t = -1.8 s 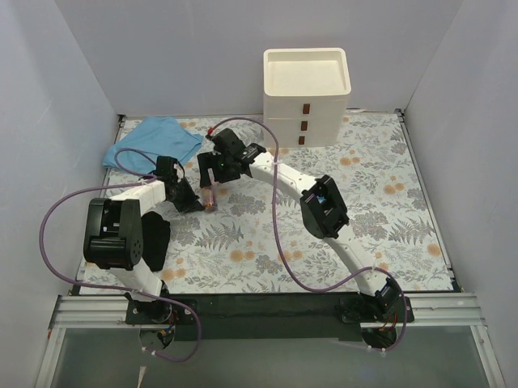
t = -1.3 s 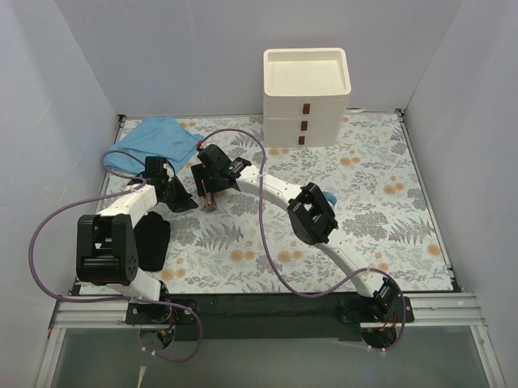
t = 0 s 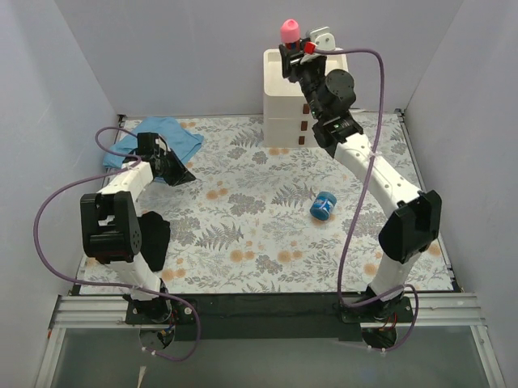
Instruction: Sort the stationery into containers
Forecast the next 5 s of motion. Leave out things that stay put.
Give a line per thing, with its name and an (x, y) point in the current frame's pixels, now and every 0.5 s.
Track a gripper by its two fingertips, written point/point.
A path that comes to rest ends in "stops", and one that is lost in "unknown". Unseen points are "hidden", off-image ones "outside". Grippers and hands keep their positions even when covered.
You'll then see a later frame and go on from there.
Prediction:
pink-capped clear tube: (291, 44) (324, 40) (340, 43) (335, 48) (329, 53) (328, 56) stops
robot's left gripper: (194, 178)/(195, 177) (199, 181)/(201, 180) (212, 181)/(214, 180) (214, 181)/(215, 180) (214, 180)/(216, 180) (216, 180)/(217, 180) (217, 180)/(218, 180) (222, 165)/(231, 161) (290, 167)/(303, 173) (301, 185)/(316, 197) (320, 205)/(334, 221)
robot's right gripper: (284, 45)/(299, 40) (329, 36)/(342, 37) (334, 40)/(347, 41) (330, 44)/(342, 45) (325, 48)/(338, 48) (321, 51)/(341, 51) (327, 61)/(348, 60) (340, 138)/(367, 132) (353, 179)/(379, 179) (379, 184)/(404, 189) (385, 188)/(410, 194)

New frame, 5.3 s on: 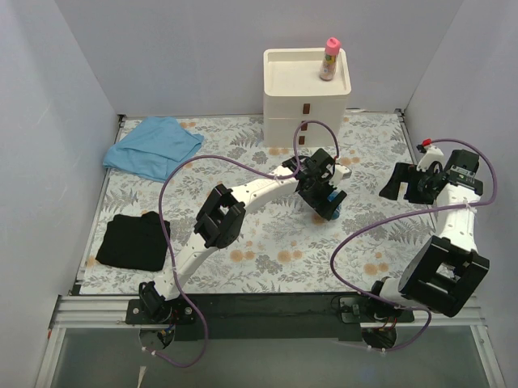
blue round jar: (330, 205) (331, 206) (331, 206) (331, 206) (330, 205) (328, 203) (327, 202) (329, 203) (331, 203) (314, 150) (296, 95)
robot's left gripper: (315, 205)/(330, 220) (314, 200)/(331, 216) (323, 181)/(343, 195) (317, 188)/(338, 201) (324, 191)/(343, 202) (320, 199)/(339, 210) (324, 196)/(340, 207) (328, 196)/(341, 207) (329, 199)/(341, 212) (328, 198)/(339, 210) (294, 90)/(310, 100)
robot's right gripper: (381, 193)/(404, 196) (368, 209)/(386, 211) (367, 211)/(385, 213) (367, 212)/(385, 214) (367, 214)/(385, 218) (368, 214)/(385, 219) (368, 214)/(385, 218) (368, 213)/(385, 218) (368, 213)/(384, 218) (369, 212)/(385, 218) (377, 200)/(397, 204)

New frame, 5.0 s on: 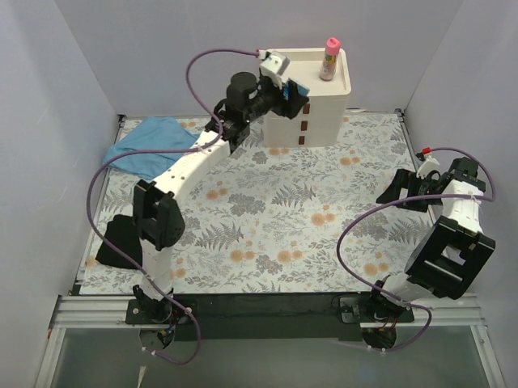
blue round jar: (295, 91) (296, 75) (284, 76) (280, 67) (276, 66) (279, 71) (282, 75) stops
robot's left gripper: (293, 90)/(310, 100) (289, 66)/(309, 77) (277, 70)/(297, 75) (269, 53)/(290, 58) (269, 60)/(289, 65) (271, 63)/(291, 68) (274, 68)/(293, 74) (276, 67)/(296, 74) (273, 65)/(294, 73) (274, 62)/(294, 71) (269, 58)/(290, 68)
robot's right gripper: (377, 200)/(397, 204) (376, 207)/(397, 212) (375, 211)/(396, 216) stops

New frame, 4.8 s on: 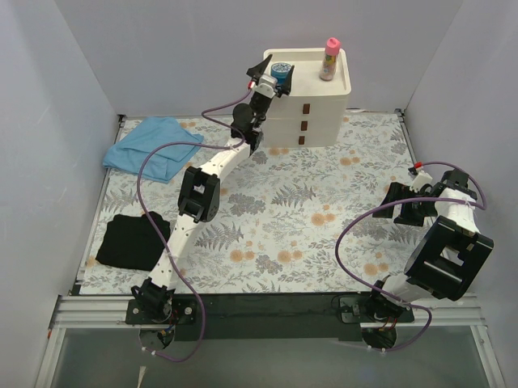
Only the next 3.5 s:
robot's left gripper: (271, 55)/(293, 65) (267, 61)/(288, 71) (275, 74)/(277, 75) (288, 88)/(289, 89) (285, 80)/(286, 80) (285, 75)/(286, 76) (282, 84)/(288, 89) (233, 84)/(255, 98)
robot's right gripper: (374, 214)/(394, 220) (374, 214)/(394, 220) (373, 213)/(393, 219) (373, 213)/(393, 219) (374, 213)/(394, 219) (374, 215)/(394, 221) (377, 210)/(398, 216) (380, 198)/(401, 202)

